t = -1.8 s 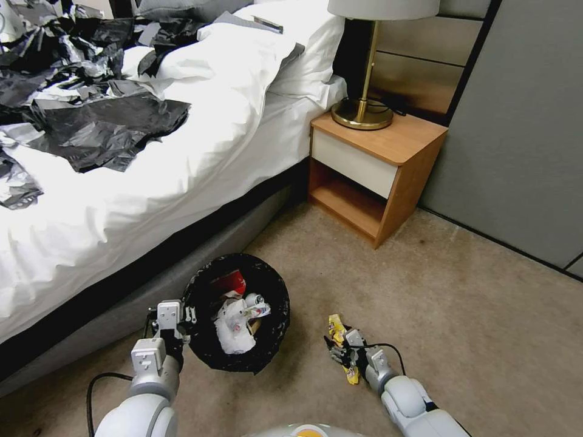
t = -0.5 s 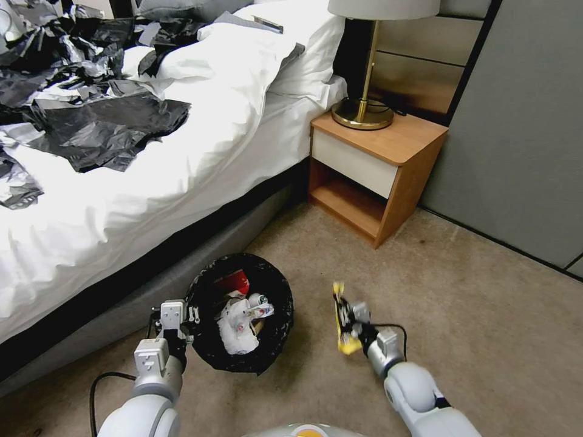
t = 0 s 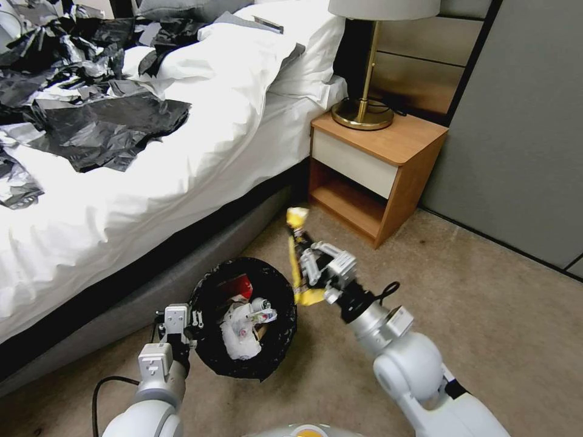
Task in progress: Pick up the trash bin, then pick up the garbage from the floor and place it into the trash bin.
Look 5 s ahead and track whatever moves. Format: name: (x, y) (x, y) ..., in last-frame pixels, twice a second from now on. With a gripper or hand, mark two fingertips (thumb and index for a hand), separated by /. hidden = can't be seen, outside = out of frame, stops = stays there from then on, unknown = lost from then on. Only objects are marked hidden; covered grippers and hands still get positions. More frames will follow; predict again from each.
trash bin with black liner: (244, 318) (247, 323) (250, 326) (250, 320) (247, 321) (244, 322) (242, 321) (240, 320) (241, 321) (242, 326) (241, 337)
yellow snack wrapper: (301, 259) (266, 299) (250, 310) (240, 320) (236, 322) (232, 325) (230, 324) (228, 323) (228, 324) (230, 328) (229, 338)
human hand on the left: outside outside outside outside outside outside outside outside outside (87, 43)/(89, 54) (140, 34)/(140, 45)
human hand on the right: outside outside outside outside outside outside outside outside outside (118, 33)/(127, 29) (167, 26)/(175, 28)
robot's left gripper: (196, 296)/(196, 296) (198, 300)/(199, 300) (201, 302)/(202, 302) (202, 297)/(202, 297) (200, 295)/(201, 295) (197, 300)/(198, 300) (192, 298)/(193, 298) (192, 299)/(193, 299) (193, 299)/(193, 299) (194, 303)/(195, 303) (193, 313)/(194, 313)
robot's right gripper: (285, 231)/(284, 231) (249, 272)/(249, 272) (237, 282)/(236, 284) (240, 290)/(221, 311) (256, 287)/(223, 325) (336, 213)/(291, 239) (396, 242)/(348, 254) (387, 252)/(340, 265) (386, 250)/(339, 262) stops

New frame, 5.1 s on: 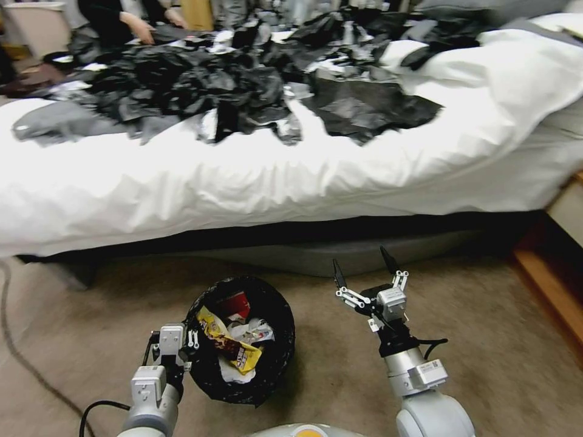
trash bin with black liner: (240, 340) (240, 337) (240, 329) (240, 323) (237, 318) (237, 318) (237, 318) (237, 318) (250, 335) (246, 330) (241, 316)
yellow snack wrapper: (229, 341) (228, 338) (229, 330) (228, 325) (225, 320) (225, 320) (225, 320) (225, 320) (240, 341) (236, 336) (236, 318)
human hand on the left: (153, 32)/(152, 43) (230, 25)/(227, 33) (305, 26)/(302, 35) (383, 24)/(378, 34) (514, 21)/(510, 32) outside outside outside outside outside outside
human hand on the right: (179, 25)/(188, 27) (252, 20)/(261, 21) (325, 18)/(331, 21) (403, 21)/(408, 24) (537, 15)/(545, 18) outside outside outside outside outside outside
robot's left gripper: (193, 314)/(193, 314) (192, 311)/(192, 311) (192, 305)/(193, 305) (191, 300)/(192, 300) (189, 295)/(189, 295) (188, 296)/(188, 296) (188, 295)/(188, 295) (189, 296)/(189, 296) (203, 316)/(203, 315) (201, 312)/(201, 312) (195, 301)/(211, 298)
robot's right gripper: (381, 249)/(336, 261) (379, 251)/(334, 264) (380, 252)/(335, 264) (381, 251)/(335, 264) (380, 252)/(335, 264) (381, 251)/(335, 264) (379, 252)/(334, 265) (377, 254)/(332, 267) (375, 258)/(331, 271) (372, 261)/(327, 275) (371, 263)/(326, 278)

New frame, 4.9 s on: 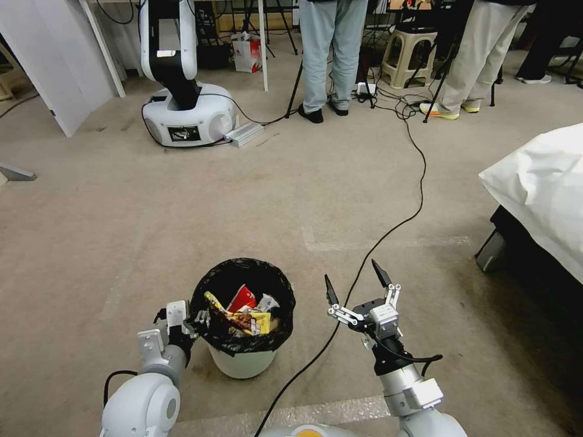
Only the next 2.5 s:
robot's left gripper: (197, 304)/(208, 301) (183, 290)/(216, 283) (164, 285)/(207, 280) (168, 300)/(216, 302) stops

